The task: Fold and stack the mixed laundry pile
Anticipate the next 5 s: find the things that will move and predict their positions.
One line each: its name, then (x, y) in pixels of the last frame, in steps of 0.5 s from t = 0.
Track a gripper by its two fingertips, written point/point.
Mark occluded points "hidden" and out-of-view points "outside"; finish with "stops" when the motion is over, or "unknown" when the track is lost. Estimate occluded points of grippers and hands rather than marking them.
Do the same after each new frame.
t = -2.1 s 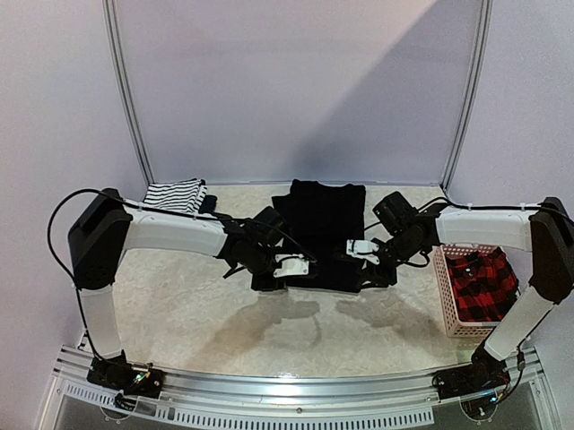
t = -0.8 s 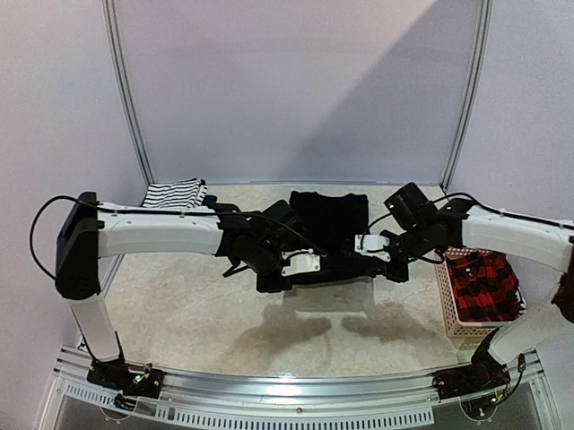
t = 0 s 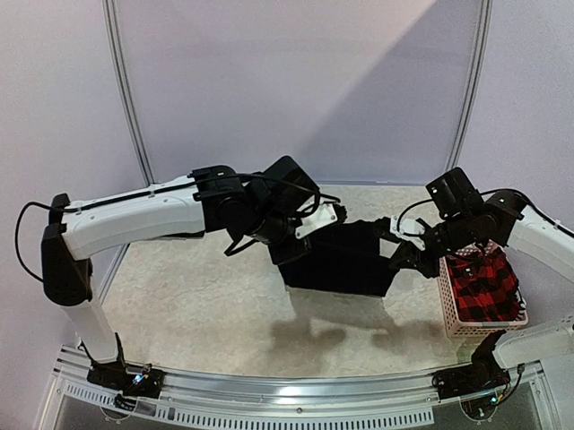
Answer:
black shirt: (336, 259) (333, 243) (333, 244) (333, 245) (330, 245) (330, 245) (320, 244) (290, 237) (242, 216) (201, 199) (191, 186)
robot's left gripper: (302, 241)/(302, 241) (307, 202)/(307, 202) (285, 197)/(303, 210) (246, 229)/(267, 225) (267, 241)/(285, 231) (298, 241)/(311, 234) (311, 243)/(312, 242) (266, 226)/(268, 226) (220, 194)/(223, 194) (193, 176)/(195, 177) (186, 168)/(188, 169)
robot's right gripper: (390, 265)/(390, 264) (377, 217)/(378, 217) (372, 219)/(382, 213) (373, 233)/(381, 229) (365, 248)/(373, 245) (360, 249)/(368, 245) (361, 249)/(368, 245) (374, 229)/(380, 223) (375, 243)/(380, 236) (373, 251)/(378, 246) (372, 256)/(376, 251)

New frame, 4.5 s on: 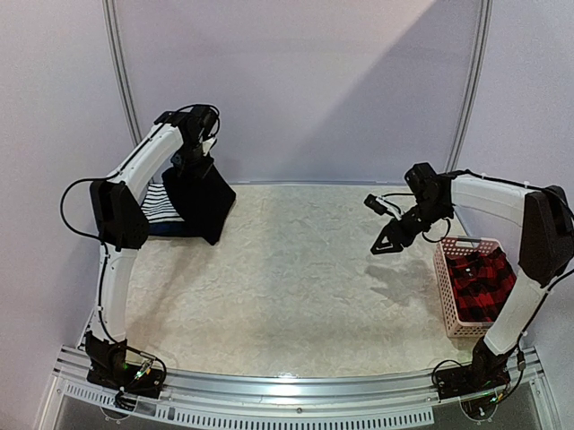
black shirt: (199, 198) (190, 185) (182, 180) (175, 191) (168, 200) stops
robot's left gripper: (193, 175)/(195, 176) (186, 167)/(188, 168) (172, 152)/(174, 153) (147, 164)/(153, 168) (152, 151)/(166, 160) (195, 171)/(227, 181) (248, 199)/(276, 216) (225, 199)/(258, 211) (241, 216)/(268, 229) stops
robot's right gripper: (373, 252)/(378, 246) (372, 256)/(376, 251) (372, 258)/(376, 253) (372, 259)/(376, 254) (373, 259)/(378, 253) (425, 207)/(448, 195) (467, 228)/(493, 217) (473, 250)/(497, 233) (472, 293)/(489, 276) (490, 302)/(504, 288) (508, 223)/(508, 223)

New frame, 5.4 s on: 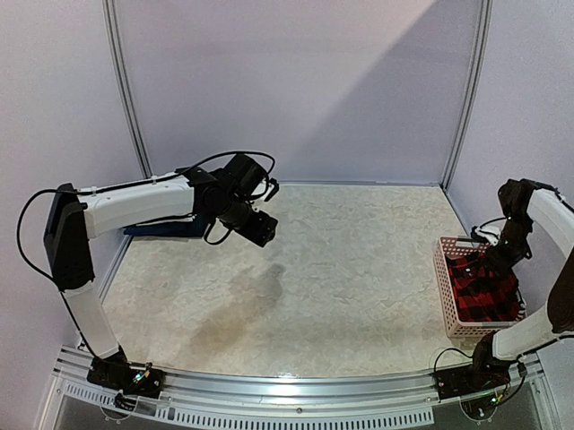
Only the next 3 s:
robot's left gripper: (249, 224)/(273, 237) (252, 230)/(274, 243) (250, 227)/(272, 241) (236, 204)/(259, 220) (227, 199)/(250, 214) (211, 189)/(236, 200) (203, 182)/(229, 192)
robot's right gripper: (489, 279)/(505, 266) (497, 287)/(511, 276) (511, 264)/(511, 264) (514, 255)/(515, 254) (511, 257)/(514, 255) (478, 206)/(504, 196) (474, 161)/(499, 160)

